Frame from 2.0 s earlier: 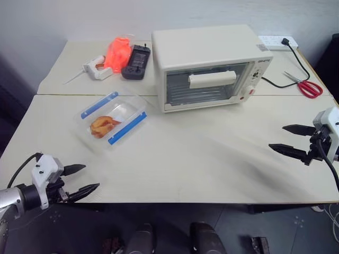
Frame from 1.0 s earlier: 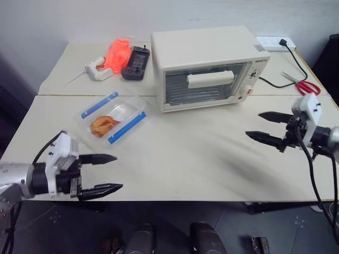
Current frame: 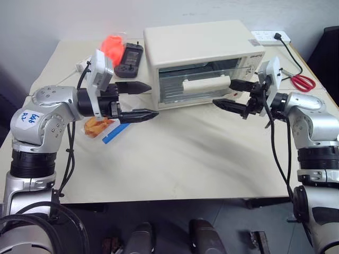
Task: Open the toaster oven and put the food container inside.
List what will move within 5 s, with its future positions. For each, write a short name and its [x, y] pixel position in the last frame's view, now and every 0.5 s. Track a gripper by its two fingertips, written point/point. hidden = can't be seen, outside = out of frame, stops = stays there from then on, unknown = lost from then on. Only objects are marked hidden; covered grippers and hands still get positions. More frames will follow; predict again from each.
glass toaster oven door with white handle: [200, 87] [202, 92] [207, 96] [211, 101] [211, 116] [210, 124] stops
clear food container with blue clips: [105, 117] [107, 117] [110, 116] [113, 115] [116, 114] [117, 113] [118, 113] [118, 113] [118, 113] [122, 118] [161, 121]
left gripper: [151, 88]/[159, 113] [161, 85]/[166, 103] [172, 88]/[173, 99] [183, 91]/[181, 95] [185, 114]/[183, 117] [174, 128]/[172, 130] [117, 120]/[115, 124] [88, 121]/[87, 125] [100, 122]/[100, 126] [94, 124]/[94, 128] [130, 114]/[129, 117]
right gripper: [227, 84]/[212, 101] [236, 93]/[222, 111] [250, 102]/[236, 120] [264, 111]/[249, 128] [273, 110]/[258, 130] [274, 107]/[258, 129] [255, 100]/[244, 124] [243, 96]/[235, 122] [246, 101]/[237, 126] [252, 104]/[242, 129] [258, 110]/[246, 134]

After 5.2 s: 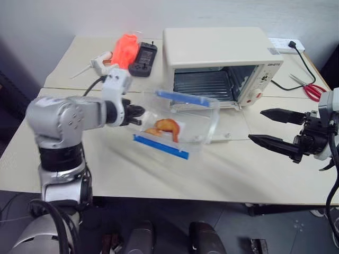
clear food container with blue clips: [177, 123] [200, 120] [209, 116] [208, 119] [206, 119] [208, 119] [210, 109] [208, 98] [202, 85] stops
left gripper: [145, 110]/[144, 112] [170, 108]/[169, 111] [179, 106]/[178, 109] [184, 97]/[183, 100] [179, 90]/[178, 94] [159, 130]/[159, 132] [179, 121]/[179, 124] [188, 107]/[188, 109] [183, 85]/[182, 87] [173, 86]/[176, 93] [143, 84]/[149, 104]
right gripper: [260, 112]/[248, 136] [270, 121]/[256, 143] [274, 119]/[258, 141] [272, 116]/[255, 138] [256, 125]/[245, 140] [224, 146]/[224, 148] [223, 133]/[223, 135] [221, 115]/[221, 117] [215, 91]/[215, 93] [233, 97]/[233, 99] [255, 131]/[255, 133]

